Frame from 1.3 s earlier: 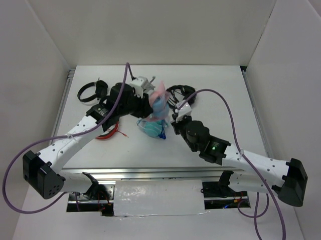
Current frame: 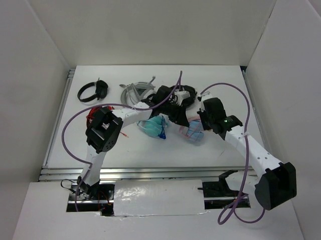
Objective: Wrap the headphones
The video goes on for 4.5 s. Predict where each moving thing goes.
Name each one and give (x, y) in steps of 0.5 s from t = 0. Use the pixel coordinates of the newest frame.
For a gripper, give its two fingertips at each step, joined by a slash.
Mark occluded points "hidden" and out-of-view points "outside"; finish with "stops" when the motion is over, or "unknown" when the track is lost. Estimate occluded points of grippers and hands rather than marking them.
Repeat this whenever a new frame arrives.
pink and blue headphones: (194, 130) (197, 128) (198, 125) (197, 121) (195, 119) stops
robot's left gripper: (187, 124)/(189, 126) (189, 122)/(192, 124) (189, 119)/(192, 121) (187, 117)/(191, 120) (175, 120)/(185, 125) (175, 115)/(185, 120) (167, 105)/(178, 111) (154, 101)/(166, 105) (142, 100)/(155, 103) (103, 118)/(119, 111)
robot's right gripper: (206, 122)/(206, 122) (212, 119)/(212, 119) (213, 112)/(214, 112) (211, 107)/(212, 107) (208, 104)/(209, 103) (201, 100)/(202, 99) (194, 97)/(196, 95) (193, 104)/(199, 99) (199, 81)/(217, 78) (215, 108)/(230, 116)

